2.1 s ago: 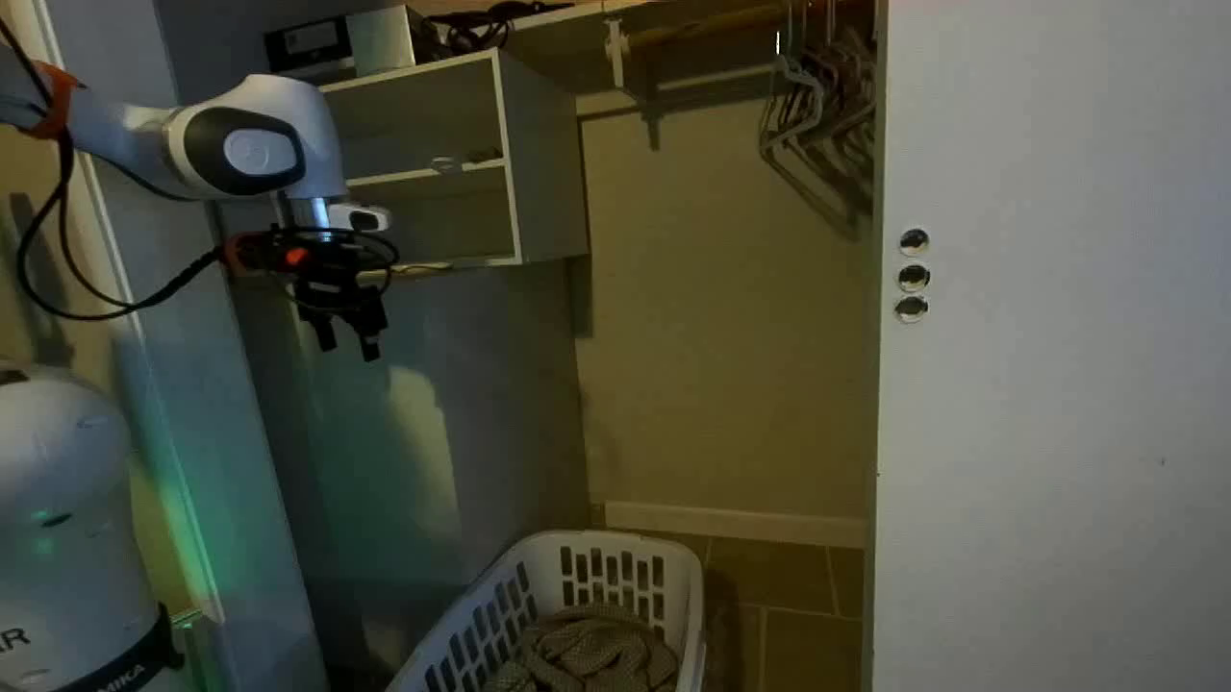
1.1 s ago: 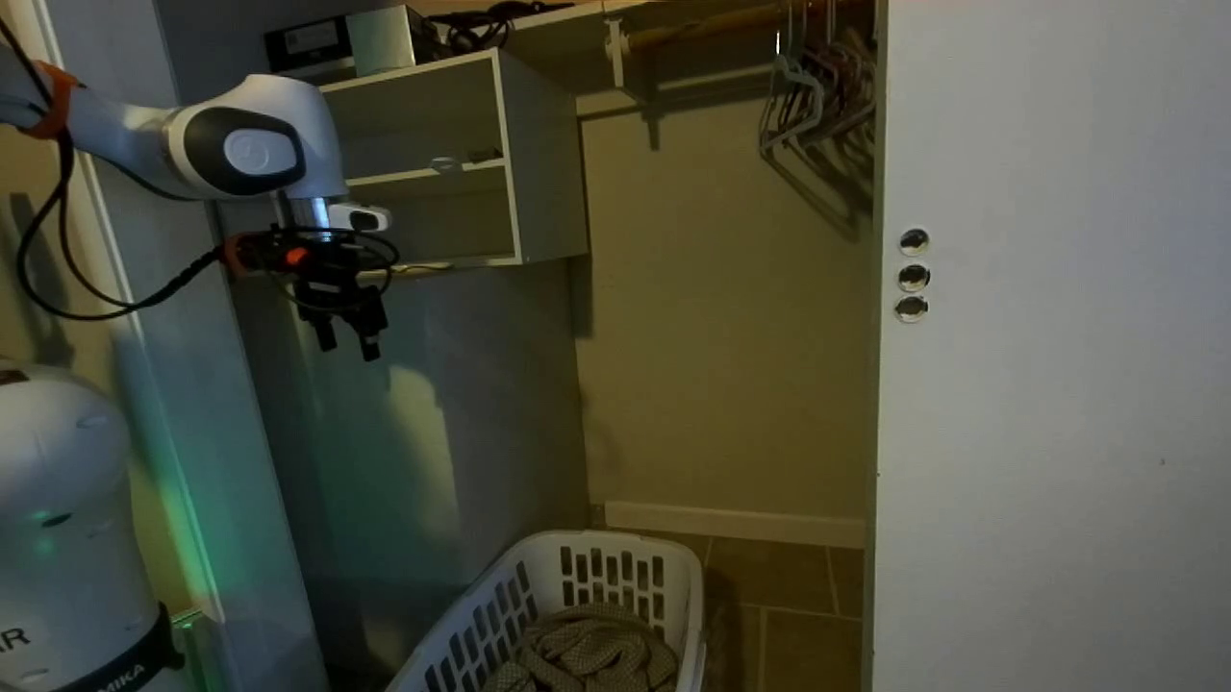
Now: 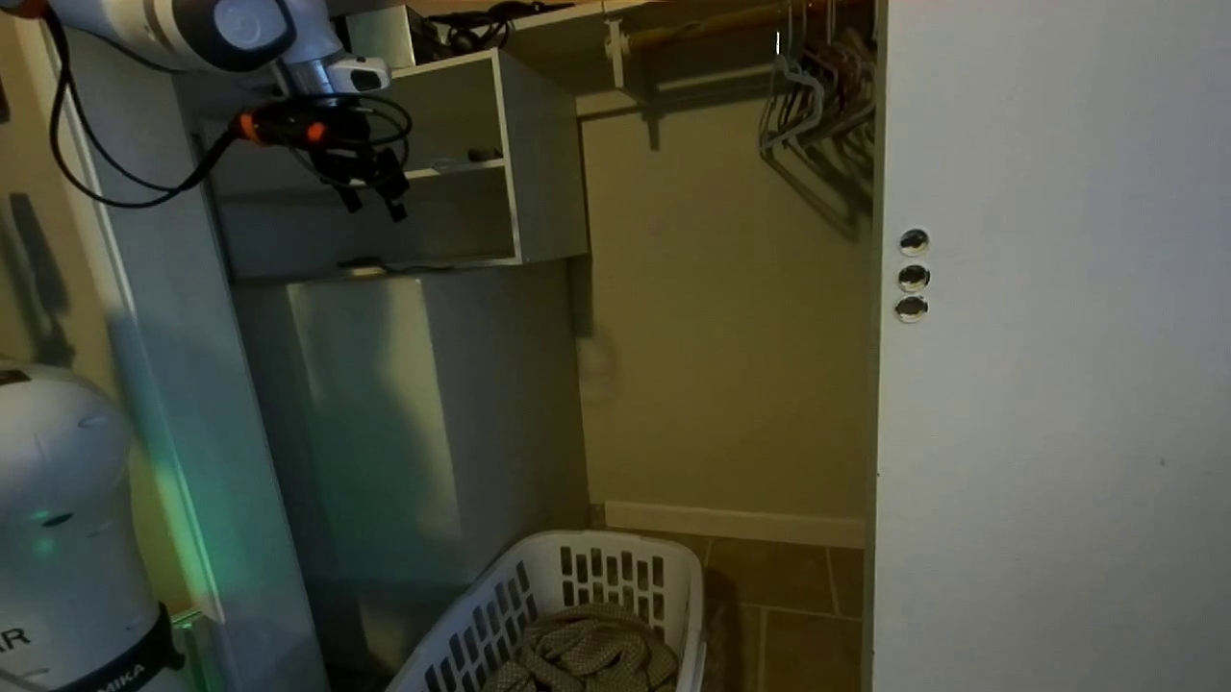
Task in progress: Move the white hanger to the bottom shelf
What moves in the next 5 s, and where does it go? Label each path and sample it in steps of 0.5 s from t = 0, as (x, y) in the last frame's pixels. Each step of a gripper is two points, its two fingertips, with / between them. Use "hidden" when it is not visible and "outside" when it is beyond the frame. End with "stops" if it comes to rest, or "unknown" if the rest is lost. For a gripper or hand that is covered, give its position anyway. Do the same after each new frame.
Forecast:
gripper: (400, 218)/(359, 210) (402, 215)/(362, 204) (428, 179)/(396, 153) (431, 160)/(409, 123) (427, 168)/(412, 132) (432, 165)/(426, 150) (436, 172)/(427, 147) (435, 165)/(432, 154) (436, 161)/(436, 160) (435, 156)/(435, 156) (438, 161)/(432, 142)

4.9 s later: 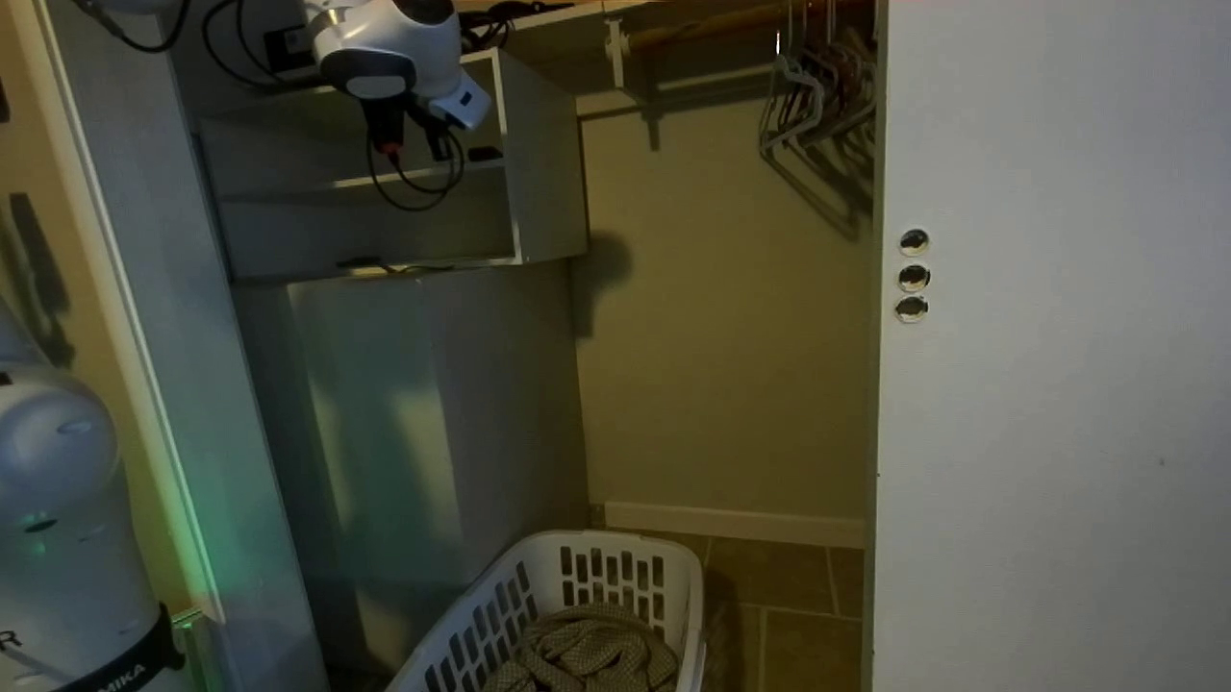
white hanger: (427, 167) (427, 167) (427, 167) (427, 167) (427, 167) (415, 169) (392, 172) (370, 179) (354, 185) (346, 190) (343, 194)
gripper: (438, 160)/(433, 144) (444, 171)/(432, 133) (450, 169)/(439, 140) (451, 167)/(448, 161) (446, 162)/(444, 158) (435, 152)/(433, 148) (417, 163)/(415, 159) (404, 173)/(403, 168) (391, 179)/(389, 175) (388, 189)/(386, 184) (385, 193)/(383, 188)

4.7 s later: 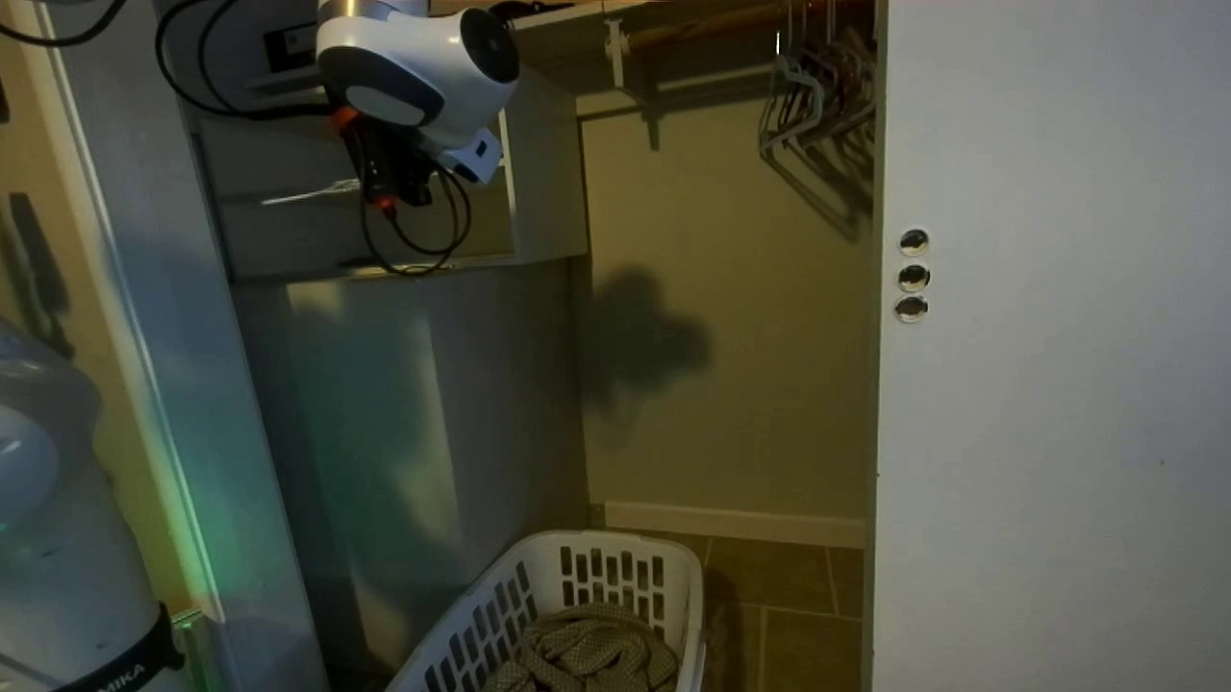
white hanger: (344, 192) (342, 195) (340, 197) (338, 198) (334, 202) (333, 205) (333, 206) (333, 206) (334, 206) (344, 203) (359, 246)
gripper: (388, 190)/(386, 186) (386, 196)/(384, 191) (391, 202)/(389, 197) (386, 207)/(385, 202) (381, 210)/(379, 205) (371, 216)/(370, 211) (373, 220)/(372, 215) (374, 219)/(373, 214) (373, 222)/(372, 217) (390, 215)/(389, 210) (391, 230)/(390, 224)

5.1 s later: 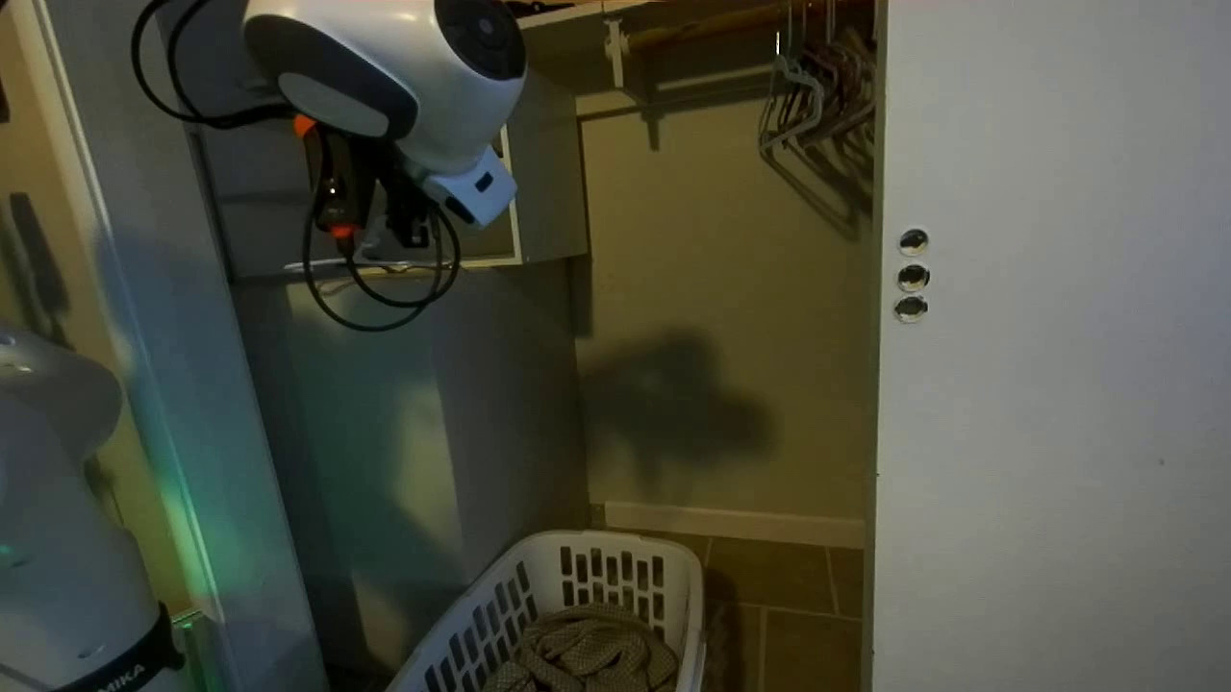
white hanger: (364, 261) (365, 266) (370, 262) (379, 251) (387, 240) (402, 242) (415, 249) (423, 256) stops
gripper: (393, 228)/(392, 223) (398, 213)/(396, 208) (405, 203)/(403, 197) (411, 200)/(409, 194) (419, 202)/(418, 196) (441, 207)/(440, 202) (445, 214)/(445, 210) (454, 232)/(454, 228) (456, 248)/(455, 226) (464, 264)/(463, 218) (460, 255)/(461, 207)

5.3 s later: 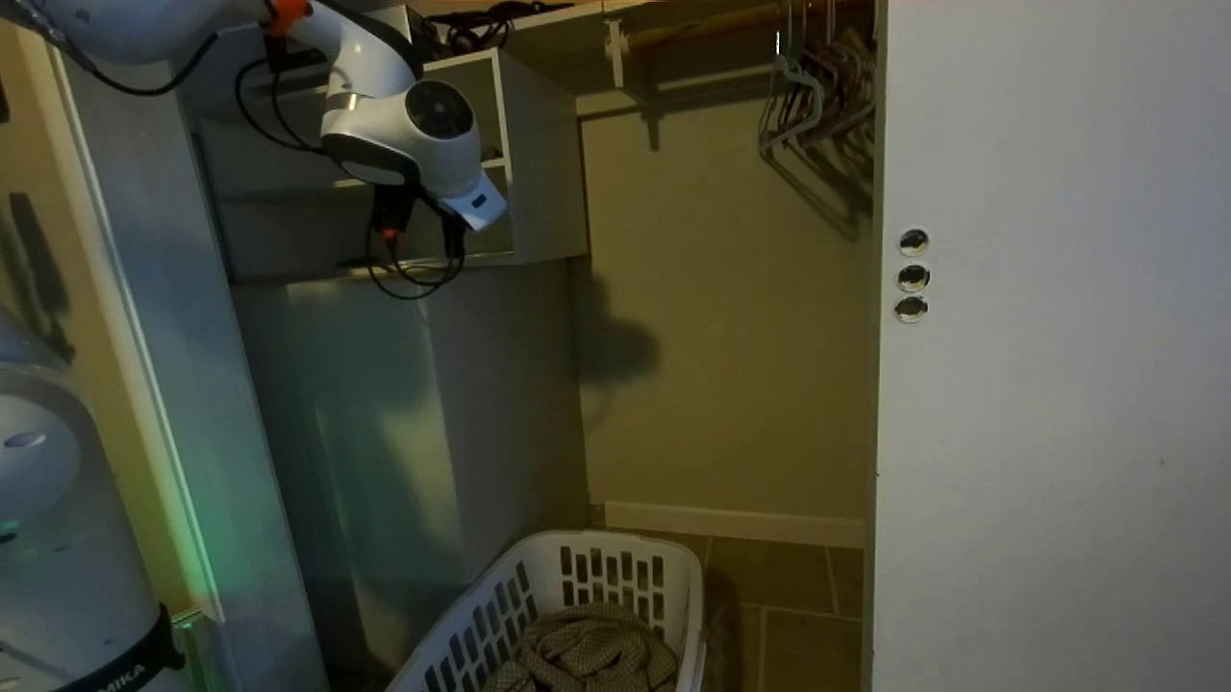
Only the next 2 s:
gripper: (454, 251)/(454, 205) (465, 259)/(463, 217) (463, 251)/(456, 211) (462, 225)/(437, 188) (412, 200)/(367, 158)

